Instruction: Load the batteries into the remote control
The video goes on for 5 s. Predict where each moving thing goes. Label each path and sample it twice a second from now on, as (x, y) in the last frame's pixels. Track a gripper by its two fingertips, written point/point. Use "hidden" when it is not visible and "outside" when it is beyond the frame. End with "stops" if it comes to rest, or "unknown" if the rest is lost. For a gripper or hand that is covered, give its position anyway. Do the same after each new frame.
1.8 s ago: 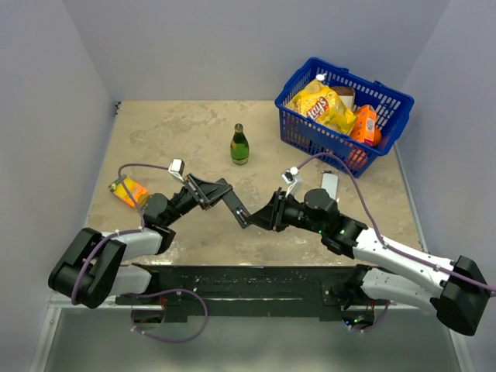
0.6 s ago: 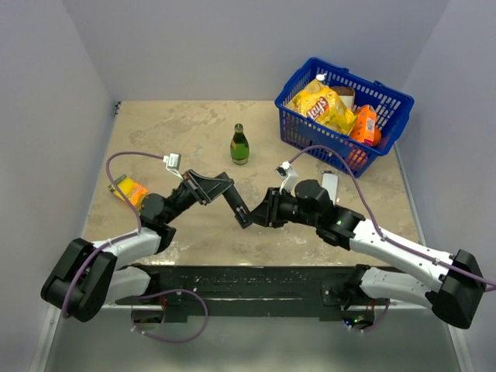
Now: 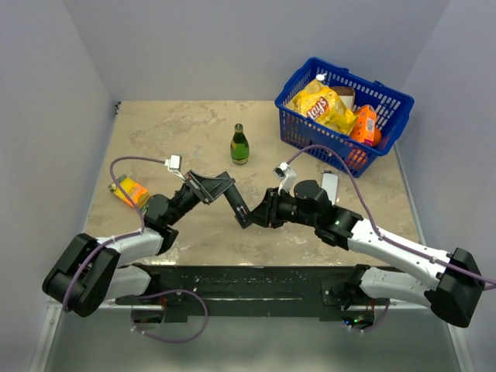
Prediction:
black remote control: (234, 200) (234, 199) (234, 200) (235, 201) (234, 202) (232, 202) (231, 202) (213, 186) (185, 172) (173, 173) (174, 174)
robot's left gripper: (235, 180)/(235, 180) (235, 179)/(235, 179) (238, 186)/(238, 185) (237, 184)/(237, 184) (236, 183)/(237, 183) (234, 183)/(233, 187) (235, 194)/(235, 196) (221, 167)/(222, 168) (182, 164)/(184, 164) (174, 164)/(177, 165) (175, 164)/(177, 165)
robot's right gripper: (246, 216)/(250, 215) (246, 214)/(249, 213) (247, 206)/(255, 202) (244, 212)/(256, 203) (236, 219)/(241, 213) (235, 219)/(236, 218) (235, 220)/(235, 219) (235, 215)/(247, 203) (234, 220)/(252, 209) (239, 227)/(255, 218) (240, 227)/(252, 220)

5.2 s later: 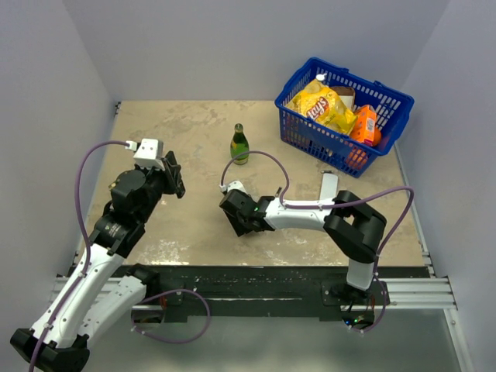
black remote control: (174, 174) (174, 174) (176, 175) (189, 177) (206, 183) (215, 183) (218, 184) (218, 184) (218, 184) (207, 181) (178, 172)
black battery cover: hidden hidden hidden hidden (236, 202) (235, 204) (234, 206) (234, 205) (238, 219) (231, 216) hidden
robot's left gripper: (175, 165)/(178, 165) (175, 165)/(178, 165) (177, 165)/(179, 165) (189, 166)/(191, 167) (206, 174)/(208, 174) (216, 173)/(217, 173) (218, 174)/(219, 173) (219, 175)/(221, 175) (219, 174)/(220, 174) (215, 178)/(216, 177) (181, 161)/(184, 161)
robot's right gripper: (240, 227)/(251, 220) (239, 227)/(250, 221) (237, 224)/(244, 220) (248, 228)/(256, 223) (239, 211)/(246, 205) (232, 207)/(238, 201) (230, 209)/(237, 202) (230, 206)/(236, 200) (233, 204)/(235, 202) (239, 213)/(240, 212) (234, 225)/(240, 220)

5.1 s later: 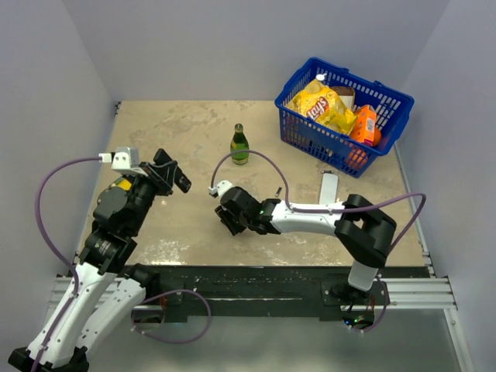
black remote control: (172, 170) (164, 173) stops
robot's left gripper: (171, 160)/(174, 160) (162, 164)/(165, 164) stops
robot's right gripper: (228, 226)/(234, 220) (222, 225)/(226, 221) (219, 225)/(219, 225) (214, 213)/(219, 211) (214, 224)/(223, 220) (219, 228)/(228, 223) (240, 228)/(247, 222) (221, 221)/(228, 217) (220, 224)/(224, 222) (223, 224)/(227, 222) (229, 214)/(234, 211)

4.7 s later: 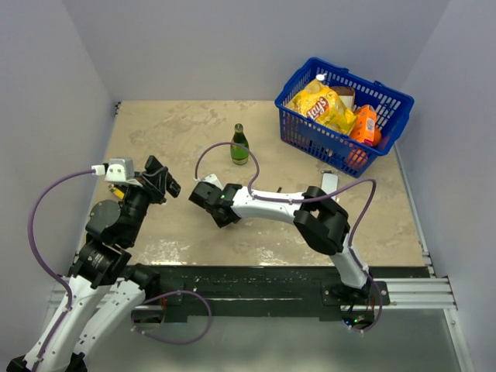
black remote control: (163, 176) (163, 176) (163, 176) (166, 177) (173, 177) (191, 183) (201, 186) (201, 183) (205, 185) (205, 188) (200, 192)
black battery cover: hidden hidden hidden hidden hidden hidden (224, 188) (216, 194) (214, 198) (218, 209) (210, 227)
robot's left gripper: (162, 166)/(165, 166) (162, 166)/(165, 166) (162, 166)/(165, 166) (163, 167)/(166, 167) (173, 167)/(176, 167) (192, 178)/(194, 177) (201, 177)/(201, 176) (197, 173)/(196, 172) (200, 177)/(199, 176) (201, 179)/(200, 178) (199, 191)/(200, 190)
robot's right gripper: (225, 219)/(230, 217) (229, 215)/(234, 212) (228, 218)/(232, 215) (231, 219)/(232, 219) (233, 217)/(233, 217) (232, 189)/(232, 189) (220, 193)/(220, 193) (215, 198)/(215, 198) (213, 203)/(213, 203) (229, 206)/(229, 206) (237, 215)/(237, 215)

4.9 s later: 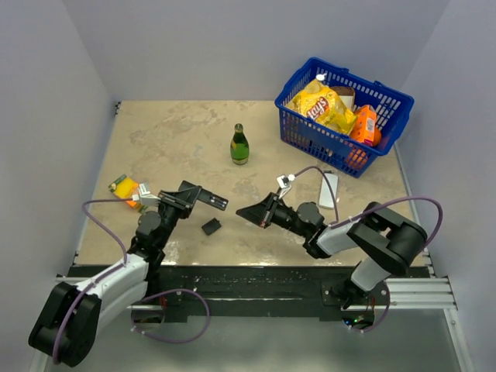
black remote control: (203, 195) (191, 181) (156, 178) (120, 176) (122, 176) (123, 176) (125, 176) stops
robot's left gripper: (199, 188)/(199, 186) (188, 178)/(189, 177) (137, 155)/(140, 154) (113, 167)/(116, 166) (116, 167)/(119, 166) (117, 167)/(120, 166) (118, 167)/(121, 166) (119, 167)/(122, 166) (121, 167)/(124, 166) stops
robot's right gripper: (237, 211)/(237, 211) (224, 211)/(226, 211) (186, 215)/(202, 204) (195, 234)/(210, 217) (227, 228)/(244, 212) (199, 222)/(219, 207) (198, 220)/(217, 206) (210, 230)/(227, 214) (225, 236)/(242, 219) (220, 236)/(234, 220) (220, 236)/(230, 224)

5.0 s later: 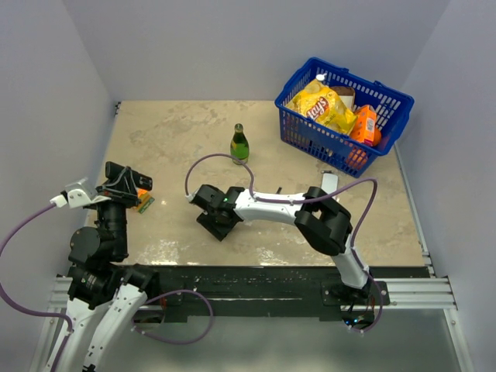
black remote control: (129, 176) (145, 174) (165, 174) (186, 182) (205, 190) (205, 191) (205, 192) (206, 192) (207, 193) stops
robot's left gripper: (123, 167)/(126, 166) (124, 166)/(127, 166) (164, 165)/(166, 164) (196, 180)/(198, 180) (203, 181)/(204, 180) (204, 182)/(205, 181) (205, 183)/(206, 182) (206, 183)/(207, 182) stops
robot's right gripper: (220, 236)/(230, 225) (222, 235)/(228, 228) (236, 237)/(242, 229) (237, 223)/(244, 215) (229, 210)/(237, 203) (226, 208)/(234, 200) (223, 211)/(231, 204) (224, 212)/(231, 204) (223, 212)/(231, 205) (226, 212)/(231, 207) (228, 211)/(230, 209)

